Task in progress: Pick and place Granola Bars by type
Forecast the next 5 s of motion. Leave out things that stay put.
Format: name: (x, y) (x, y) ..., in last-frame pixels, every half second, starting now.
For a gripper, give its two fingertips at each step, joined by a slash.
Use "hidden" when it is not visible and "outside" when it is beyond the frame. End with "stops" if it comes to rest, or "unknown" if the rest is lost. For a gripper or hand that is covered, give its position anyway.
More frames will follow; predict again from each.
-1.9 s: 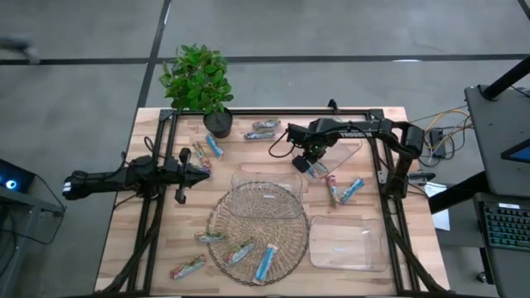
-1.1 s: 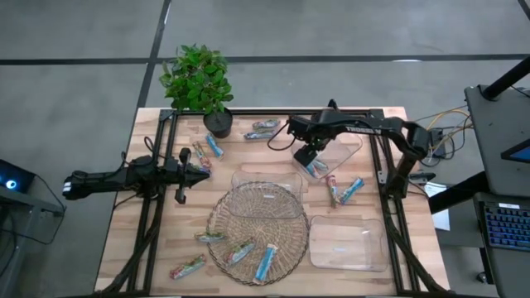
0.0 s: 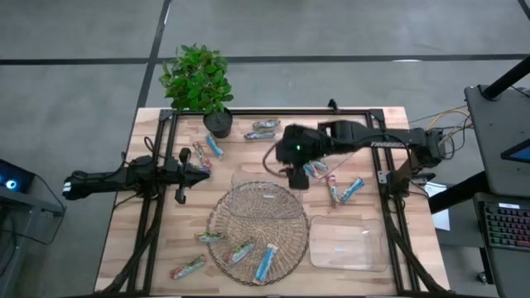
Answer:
blue granola bar: (265, 263) (265, 263) (265, 263) (265, 263) (265, 263) (265, 263) (266, 263) (266, 262) (269, 259) (269, 244) (269, 213)
robot's right gripper: (279, 172)/(279, 159) (279, 216)/(273, 199) (266, 238)/(252, 219) (274, 269)/(258, 255) (277, 267)/(262, 255) (274, 263)/(259, 252) (279, 255)/(266, 245) (276, 252)/(272, 248) (277, 248)/(276, 247) (278, 241)/(277, 240) (283, 210)/(283, 209)

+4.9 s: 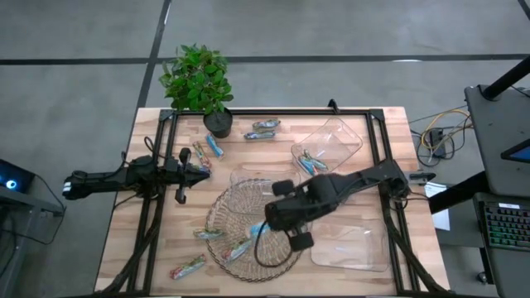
blue granola bar: (268, 224) (271, 166) (288, 148) (305, 138) (317, 143) (320, 149) (320, 153) stops
robot's right gripper: (281, 220)/(281, 219) (283, 175)/(283, 175) (293, 151)/(294, 151) (315, 145)/(316, 144) (328, 153)/(329, 152) (330, 159)/(331, 158) (328, 160)/(328, 159) (325, 161)/(330, 156) (321, 155)/(328, 146) (318, 150)/(327, 141) (318, 164)/(329, 156)

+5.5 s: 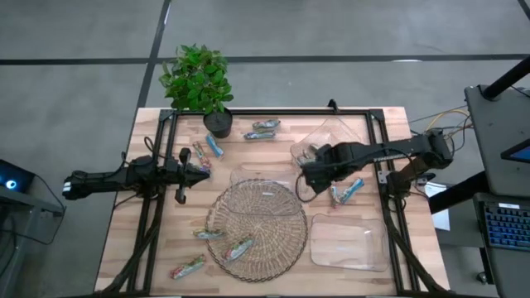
robot's right gripper: (327, 176)/(339, 169) (335, 195)/(349, 186) (333, 198)/(346, 189) (324, 198)/(336, 189) (324, 195)/(336, 188) (324, 195)/(336, 188) (324, 195)/(337, 188) (325, 195)/(338, 189) (325, 198)/(336, 192) (330, 195)/(331, 195) (331, 193)/(331, 193)

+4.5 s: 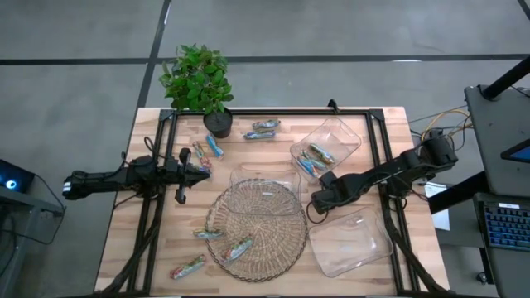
red granola bar: hidden hidden (337, 200) (352, 220) (363, 232) (364, 234) (364, 234) hidden hidden (366, 235) (366, 235)
robot's right gripper: (330, 195)/(331, 195) (331, 193)/(331, 193) (332, 201)/(332, 201) (355, 227)/(355, 227) (364, 235)/(364, 235) (364, 236)/(364, 236) (364, 238)/(366, 236) (361, 241)/(368, 235) (356, 232)/(359, 224) (342, 202)/(342, 191) (340, 179)/(339, 164)

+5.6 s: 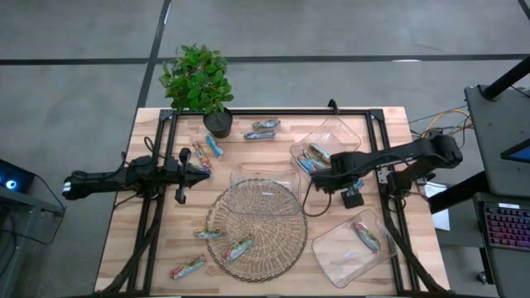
robot's right gripper: (347, 190)/(343, 177) (344, 195)/(338, 183) (347, 200)/(342, 188) (347, 202)/(342, 190) (347, 200)/(346, 187) (346, 202)/(350, 189) (342, 197)/(353, 190) (343, 190)/(358, 191) (343, 192)/(356, 196) (338, 189)/(350, 194) (341, 193)/(349, 196)

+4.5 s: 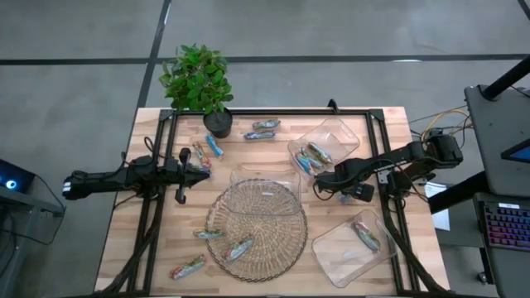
robot's right gripper: (338, 189)/(350, 194) (341, 193)/(349, 196) (345, 193)/(346, 193) (345, 189)/(345, 189) (337, 190)/(337, 190) (322, 186)/(322, 186) (299, 192)/(299, 192) (278, 198)/(278, 198) (282, 201)/(282, 201) (289, 204)/(289, 204) (285, 205)/(287, 204)

